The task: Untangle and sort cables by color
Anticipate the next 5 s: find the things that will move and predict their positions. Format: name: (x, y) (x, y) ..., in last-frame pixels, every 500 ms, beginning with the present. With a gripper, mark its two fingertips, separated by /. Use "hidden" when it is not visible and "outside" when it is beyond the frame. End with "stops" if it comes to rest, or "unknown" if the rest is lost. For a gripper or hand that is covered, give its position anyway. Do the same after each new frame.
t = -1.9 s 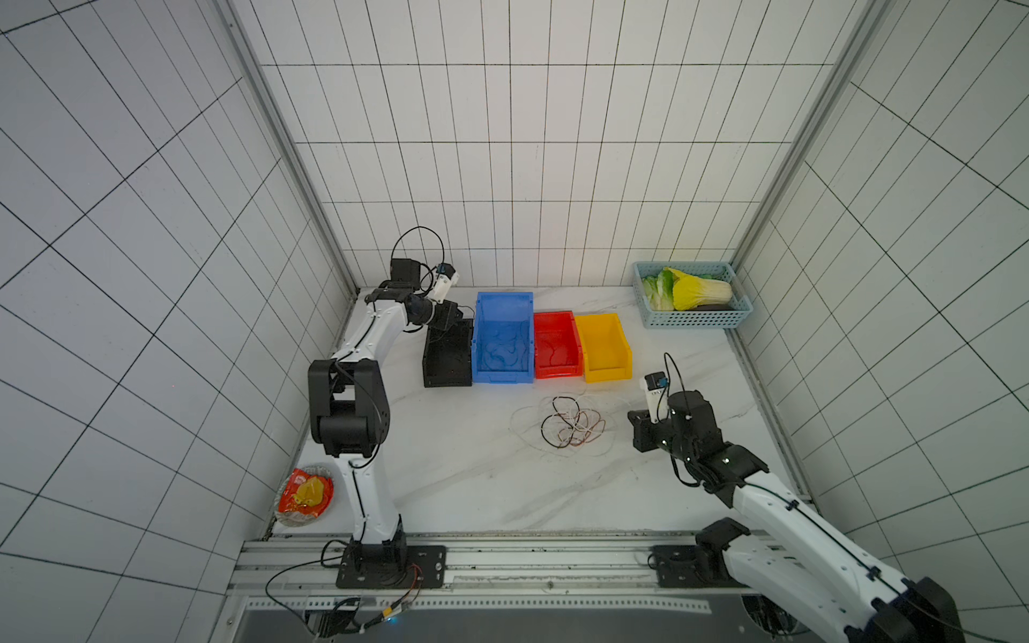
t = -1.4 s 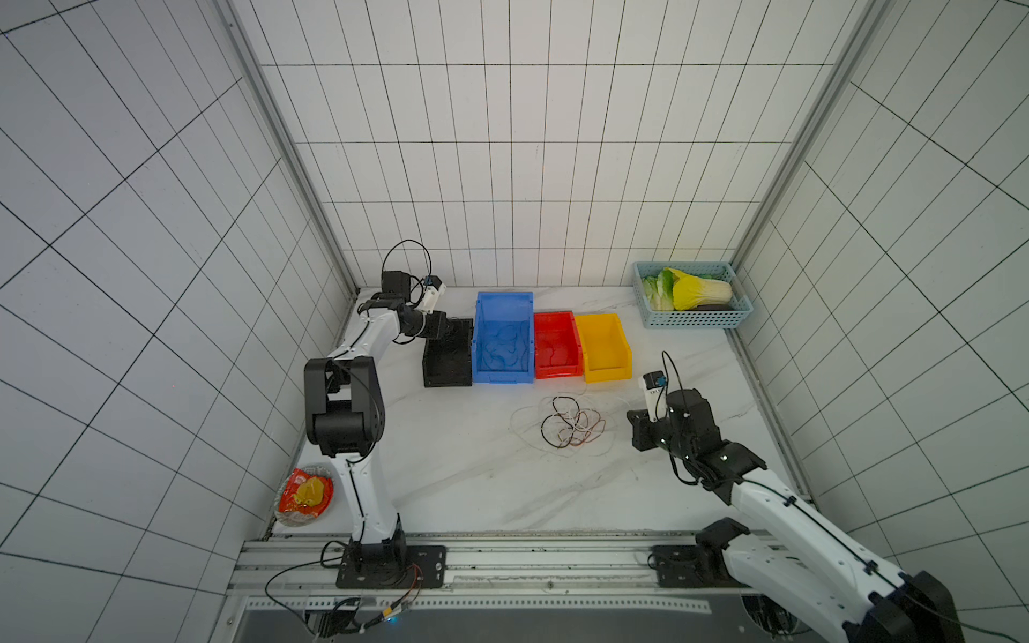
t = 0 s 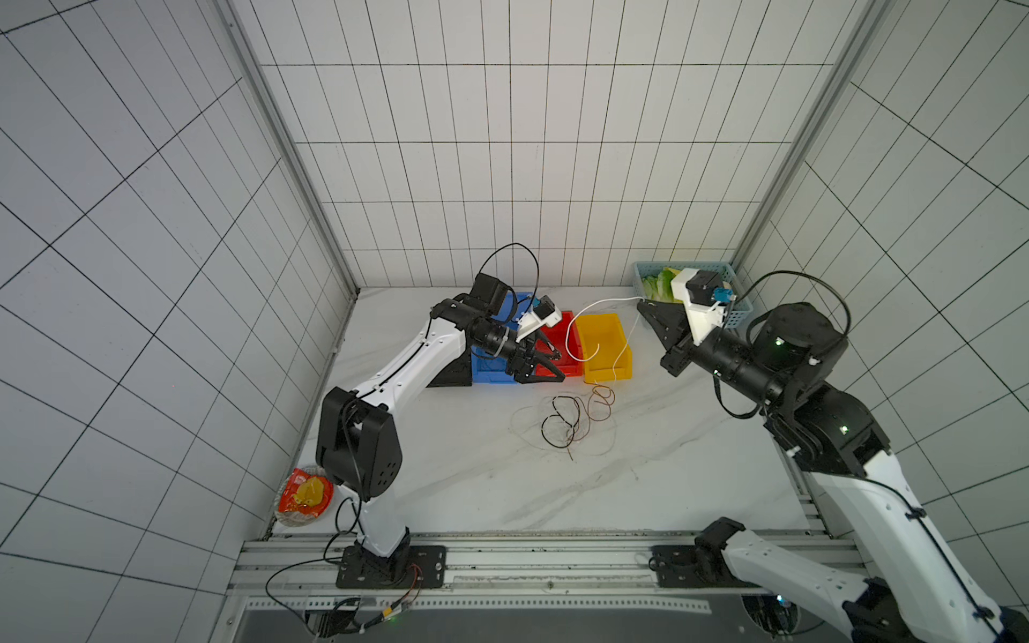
white cable: (603, 334) (619, 323) (613, 341) (626, 329) (620, 354) (608, 388) (601, 408) stops
red cable: (593, 410) (588, 413) (588, 412) (595, 421) (595, 429) (594, 437) stops
robot's left gripper: (561, 357)/(563, 377) (581, 374)/(584, 393) (581, 369)/(587, 382) (588, 387)/(591, 390) (554, 382)/(563, 393) (558, 389)/(565, 404) (579, 420)/(581, 443) (583, 407)/(588, 428) (589, 399)/(594, 418) (579, 400)/(580, 401) (584, 396)/(588, 421)
robot's right gripper: (638, 305)/(639, 304) (658, 285)/(659, 284) (645, 320)/(646, 319) (655, 343)/(656, 343) (656, 394)/(656, 395) (620, 403)/(620, 404) (617, 402)/(617, 402) (621, 398)/(621, 399) (624, 399)/(625, 400) (632, 405)/(633, 406) (630, 408)/(631, 408)

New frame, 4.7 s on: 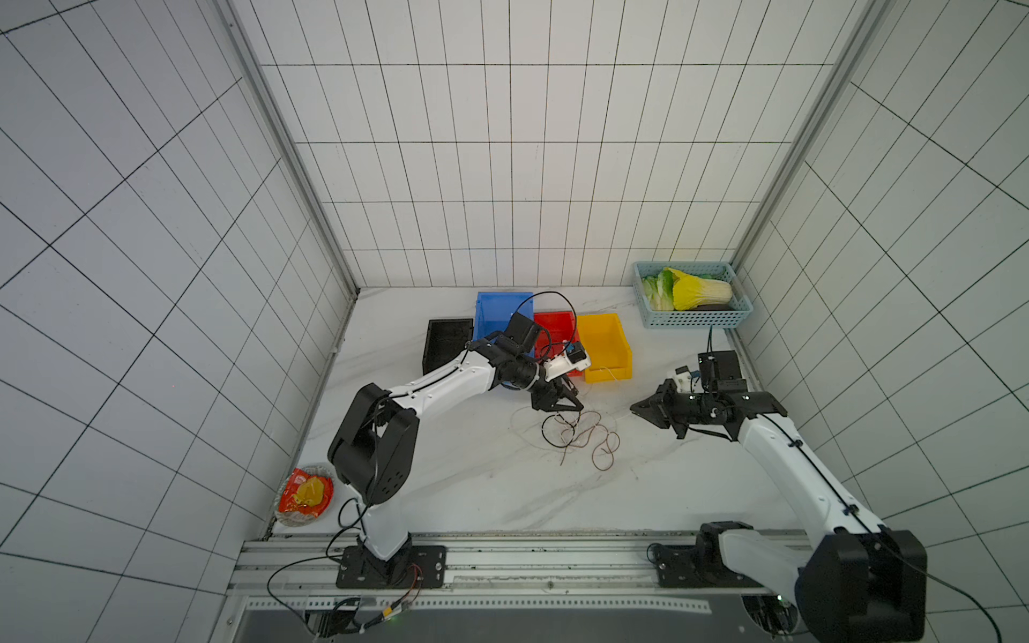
white cable: (606, 412) (608, 413) (608, 411) (608, 401) (608, 349) (599, 344) (592, 343) (588, 348) stops
red cable: (597, 442) (597, 444) (587, 437) (579, 430) (582, 413) stops
robot's left gripper: (577, 394)/(580, 407) (595, 408)/(596, 431) (592, 417)/(592, 418) (597, 408)/(597, 409) (608, 346)/(609, 347) (594, 344)/(604, 354) (559, 362)/(571, 376) (574, 359)/(574, 360) (570, 348)/(570, 348) (569, 345)/(570, 345) (577, 352)/(577, 352)
robot's right gripper: (632, 408)/(632, 409) (631, 407)/(631, 408) (634, 407)/(635, 408) (632, 401)/(633, 402) (629, 332)/(629, 332) (626, 315)/(627, 316) (616, 310)/(617, 310) (608, 330)/(609, 331) (606, 353)/(623, 362) (586, 395)/(608, 383) (587, 378)/(588, 377)

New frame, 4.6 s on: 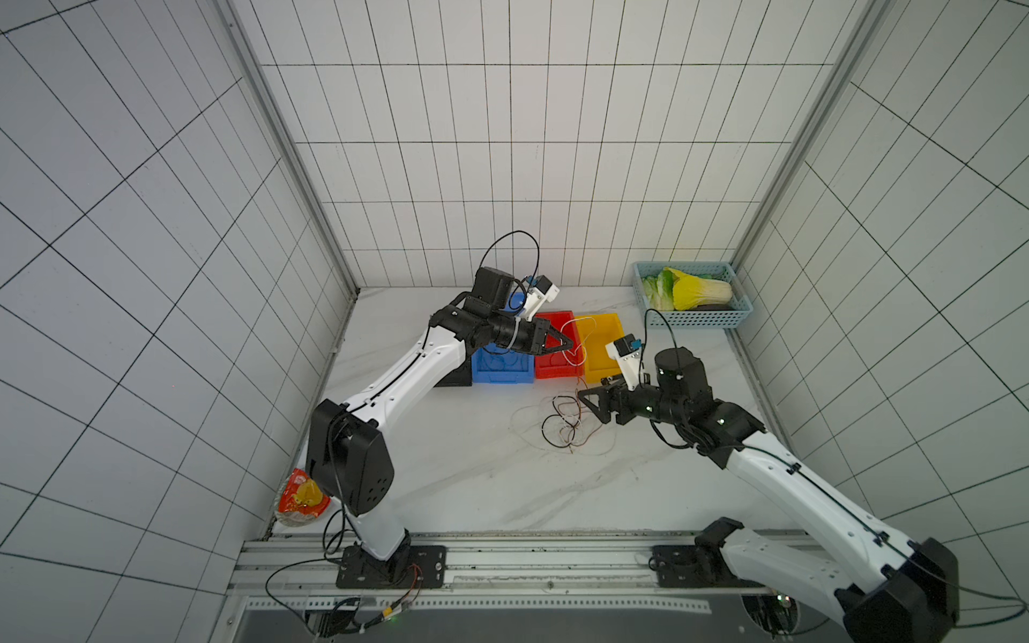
white cable: (574, 346) (584, 347) (570, 349) (569, 349) (579, 327) (615, 306) (613, 326) (603, 346) stops
red cable: (579, 407) (582, 410) (581, 409) (584, 405) (594, 415) (597, 430) (597, 432) (597, 432) (597, 433) (597, 434) (597, 418)
robot's left gripper: (570, 346)/(570, 346) (577, 353)/(577, 353) (569, 344)/(570, 344) (570, 347)/(571, 347) (569, 320)/(570, 320) (620, 304)/(621, 304) (606, 318)/(607, 318) (588, 319)/(599, 325) (565, 299)/(580, 309) (534, 379)/(548, 389) (560, 409)/(573, 424)
robot's right gripper: (579, 394)/(602, 382) (589, 375)/(590, 375) (595, 391)/(612, 381) (584, 374)/(585, 373) (632, 397)/(634, 397) (652, 379)/(680, 382) (666, 382)/(695, 385) (650, 379)/(677, 382) (612, 388)/(639, 390) (602, 406)/(603, 406) (610, 392)/(611, 392)

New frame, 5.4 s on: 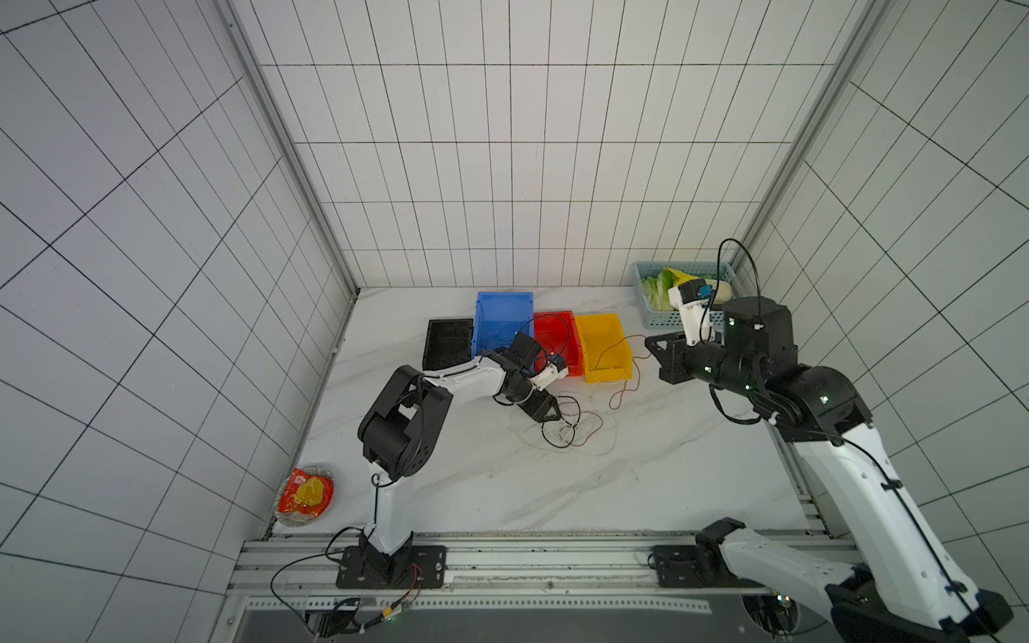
red cable: (619, 368) (584, 328) (555, 339) stops
black cable: (559, 421) (559, 421) (559, 421) (559, 421) (559, 421) (558, 426) (549, 447) (542, 465) stops
white cable: (559, 428) (559, 428) (559, 428) (559, 428) (559, 428) (561, 421) (571, 385) (574, 349) (580, 342) (591, 342) (598, 341)
red cable: (582, 428) (582, 428) (582, 428) (582, 428) (582, 428) (578, 431) (560, 447) (545, 460) stops
white cable: (563, 431) (563, 431) (563, 431) (563, 431) (563, 431) (562, 433) (558, 445) (555, 455) stops
robot's left gripper: (545, 406)/(558, 417) (510, 385)/(521, 399) (480, 391)/(492, 401) (488, 392)/(500, 404) (553, 413)/(559, 433) (569, 410)/(569, 411) (565, 344)/(565, 344) (540, 280)/(540, 281) (554, 280)/(555, 281) (588, 305)/(589, 305) (603, 300)/(604, 300)
robot's right gripper: (645, 342)/(646, 342) (592, 307)/(593, 307) (562, 309)/(563, 309) (562, 314)/(580, 311) (618, 387)/(643, 387) (620, 392)/(645, 394) (604, 393)/(628, 391) (587, 381)/(607, 369) (634, 362)/(668, 356) (607, 339)/(633, 320) (582, 325)/(603, 310)

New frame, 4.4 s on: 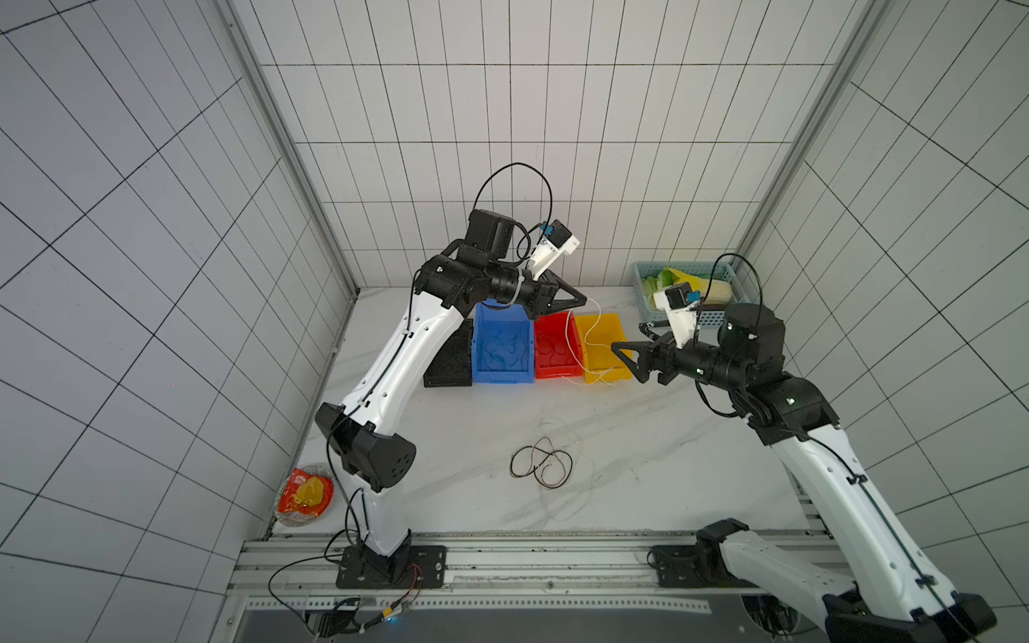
robot's left gripper: (583, 300)/(584, 301) (601, 303)/(602, 304) (605, 290)/(605, 291) (551, 277)/(564, 278) (522, 311)/(535, 317) (508, 338)/(521, 345) (507, 342)/(519, 350) stops
robot's right gripper: (613, 345)/(639, 327) (586, 328)/(609, 311) (582, 318)/(583, 317) (606, 287)/(607, 286) (603, 260)/(604, 260) (599, 261)/(600, 261) (593, 289)/(594, 289) (595, 255)/(596, 255) (586, 278)/(587, 278) (598, 294)/(599, 294) (590, 318)/(591, 318)

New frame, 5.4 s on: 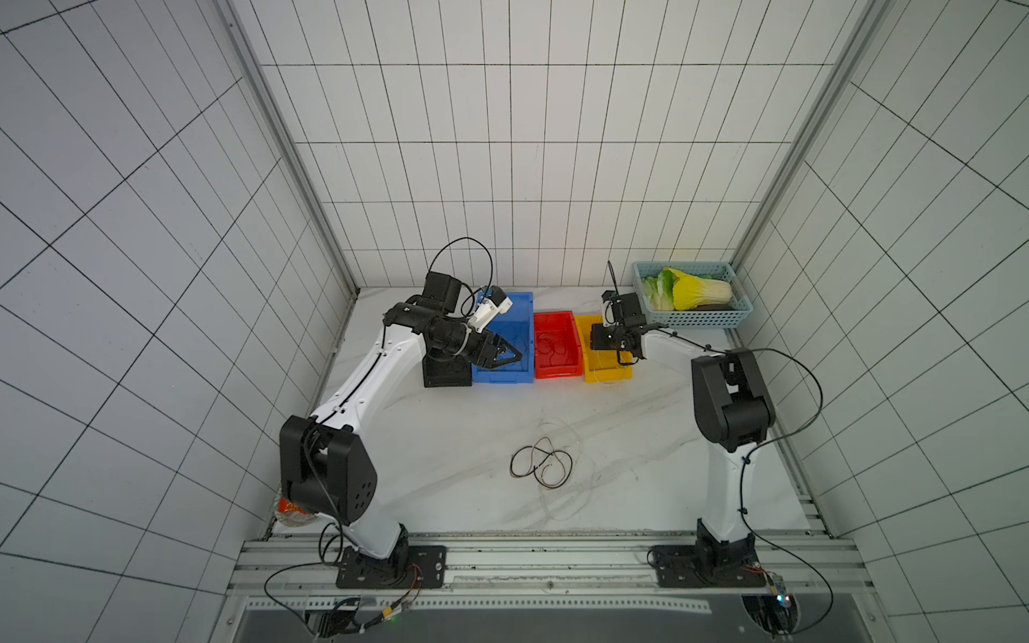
black cable: (542, 465) (542, 465) (542, 465) (542, 465) (541, 463) (535, 455) (535, 457) (535, 457) (535, 455) (550, 438) (561, 426)
red cable: (545, 460) (545, 460) (545, 460) (542, 460) (540, 451) (543, 413) (540, 421) (540, 421) (539, 421) (539, 433) (539, 442)
white cable: (555, 455) (555, 455) (555, 455) (555, 455) (553, 453) (546, 445) (545, 448) (545, 448) (545, 447) (552, 413) (558, 387)
robot's left gripper: (505, 349)/(518, 357) (504, 352)/(516, 360) (503, 355)/(515, 364) (530, 419)/(537, 440) (540, 444)/(541, 445) (540, 394)/(540, 394) (541, 409)/(541, 409) (538, 406)/(538, 407) (538, 406)/(538, 406) (533, 399)/(534, 404) (518, 393)/(522, 404)
robot's right gripper: (596, 335)/(597, 335) (591, 336)/(602, 337) (598, 312)/(621, 312) (629, 328)/(656, 327) (630, 364)/(657, 361) (581, 397)/(601, 388) (570, 410)/(585, 395) (570, 424)/(580, 403) (566, 431)/(573, 415) (569, 397)/(569, 396) (599, 380)/(599, 379)

